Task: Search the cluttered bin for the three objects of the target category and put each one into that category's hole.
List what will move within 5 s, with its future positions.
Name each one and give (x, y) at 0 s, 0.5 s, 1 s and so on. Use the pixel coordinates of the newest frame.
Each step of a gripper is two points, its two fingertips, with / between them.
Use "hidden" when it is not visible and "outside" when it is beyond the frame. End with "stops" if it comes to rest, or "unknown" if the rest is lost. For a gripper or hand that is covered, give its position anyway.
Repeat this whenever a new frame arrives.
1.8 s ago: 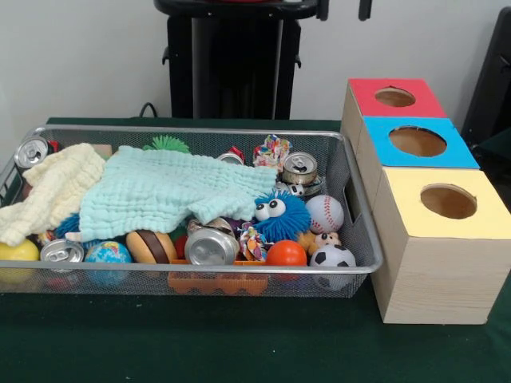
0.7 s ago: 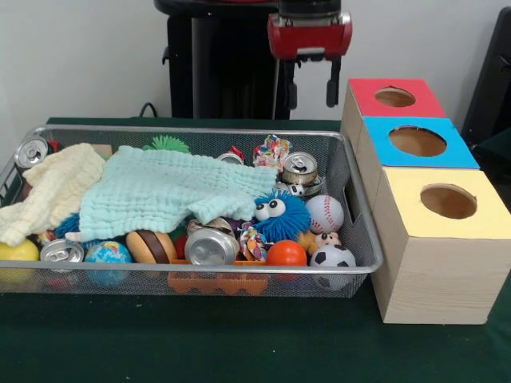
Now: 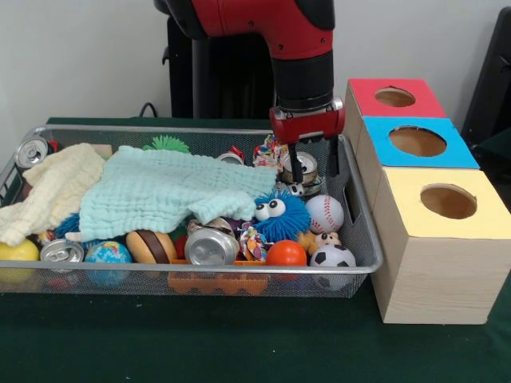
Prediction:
gripper: (326, 177)/(301, 182) (329, 177)/(305, 183) (335, 164)/(310, 171) (328, 140)/(301, 146) (325, 137)/(299, 143) (308, 127)/(284, 132) (289, 120)/(264, 123) (281, 119)/(256, 122) (282, 129)/(257, 132) (287, 146)/(263, 149) (288, 154)/(265, 157)

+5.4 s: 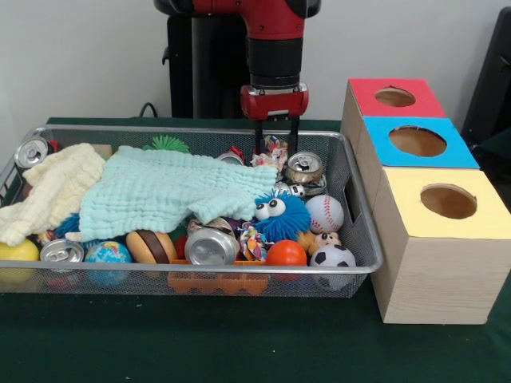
crumpled colorful paper: (271, 156) (272, 159) (272, 158) (269, 156) (271, 153) (279, 152) (295, 139) (317, 123) (352, 112) (381, 107) (405, 104)
gripper: (286, 154)/(263, 157) (273, 156)/(273, 156) (273, 156)/(273, 156) (270, 152)/(270, 152) (268, 144)/(268, 144) (280, 141)/(280, 141) (297, 129)/(297, 129) (311, 112)/(311, 112) (352, 101)/(352, 101) (392, 95)/(392, 95) (417, 90)/(417, 90)

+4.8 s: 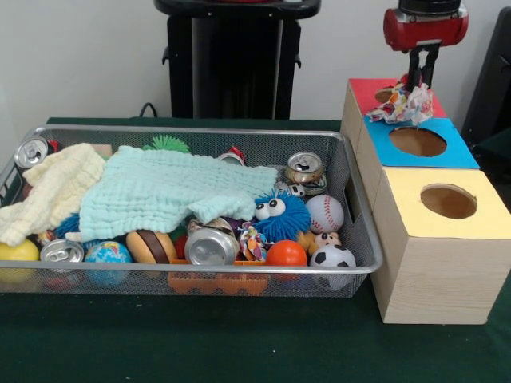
crumpled colorful paper: (405, 105) (405, 104) (412, 128) (422, 143) (437, 151) (462, 176) (486, 197) (485, 199) (449, 189) (400, 182) (402, 178)
gripper: (415, 91)/(415, 91) (413, 93)/(413, 93) (417, 116)/(417, 116) (438, 141)/(438, 141) (450, 154)/(450, 154) (482, 170)/(482, 170) outside outside (473, 170)/(473, 170) (412, 166)/(412, 166) (414, 166)/(414, 166)

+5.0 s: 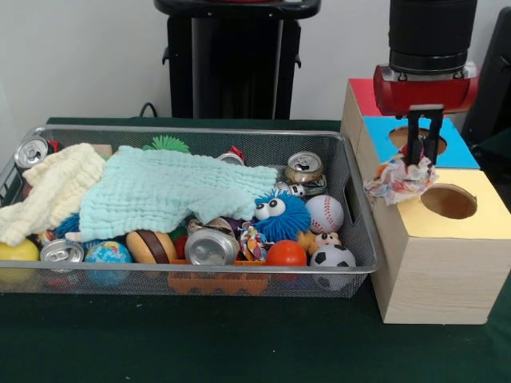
crumpled colorful paper: (402, 178) (431, 175) (469, 165) (471, 164) (471, 164) (467, 166) (458, 171) (463, 167) (459, 168) (460, 174) (457, 186)
gripper: (414, 166)/(414, 166) (444, 161)/(444, 161) (483, 152)/(483, 152) (486, 151)/(486, 151) (486, 151)/(486, 151) (483, 153)/(483, 153) (474, 156)/(474, 156) (479, 150)/(479, 150) (475, 150)/(475, 150) (476, 155)/(476, 155) (475, 172)/(475, 172)

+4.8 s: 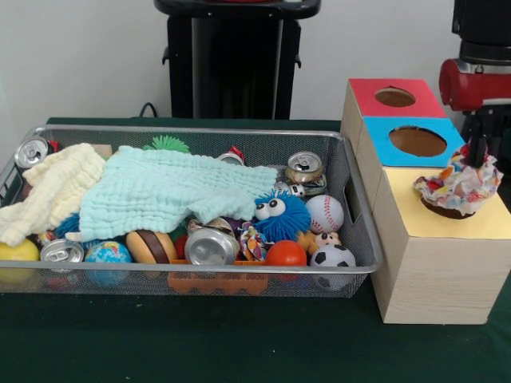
crumpled colorful paper: (461, 184) (452, 191) (447, 184) (442, 181) (441, 180) (443, 176) (437, 155) (432, 147) stops
gripper: (477, 166)/(477, 166) (465, 176)/(465, 176) (456, 177)/(454, 177) (465, 178)/(434, 179) (462, 183)/(430, 183) (463, 180)/(431, 180) (472, 147)/(440, 147) (482, 71)/(450, 71) (494, 50)/(459, 50) (497, 50)/(462, 50) (482, 83)/(444, 81)

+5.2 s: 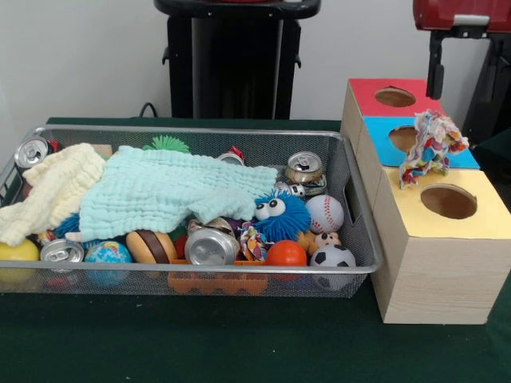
gripper: (476, 94)/(438, 92) (449, 119)/(412, 116) (433, 139)/(397, 136) (436, 145)/(399, 142) (425, 149)/(425, 149) (426, 153)/(426, 153) (434, 153)/(417, 153) (444, 153)/(407, 153) (456, 134)/(419, 133) (458, 96)/(423, 96) (448, 91)/(413, 90)

